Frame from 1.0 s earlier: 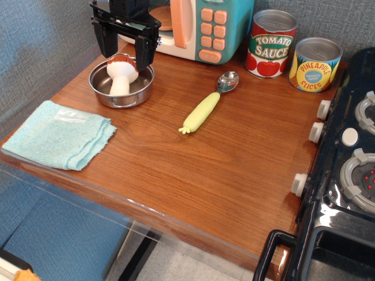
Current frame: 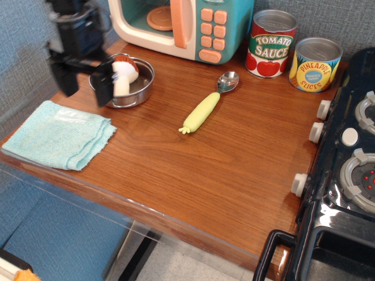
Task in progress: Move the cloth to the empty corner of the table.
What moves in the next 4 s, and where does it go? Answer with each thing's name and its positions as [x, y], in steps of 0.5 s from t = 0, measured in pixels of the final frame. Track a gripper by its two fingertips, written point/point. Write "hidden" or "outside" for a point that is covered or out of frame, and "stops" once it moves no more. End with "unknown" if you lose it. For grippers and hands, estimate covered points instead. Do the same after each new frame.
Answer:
light blue folded cloth: [59, 136] [59, 136] [59, 136] [59, 136] [60, 137] [121, 155] [185, 184] [218, 200] [219, 203]
black robot gripper: [70, 94]/[104, 105] [47, 117]/[81, 128] [33, 133]/[67, 146] [36, 141]/[69, 153] [35, 141]/[70, 154] [96, 152]/[130, 170] [159, 179]/[195, 203] [191, 193]/[235, 214] [190, 179]/[238, 201]

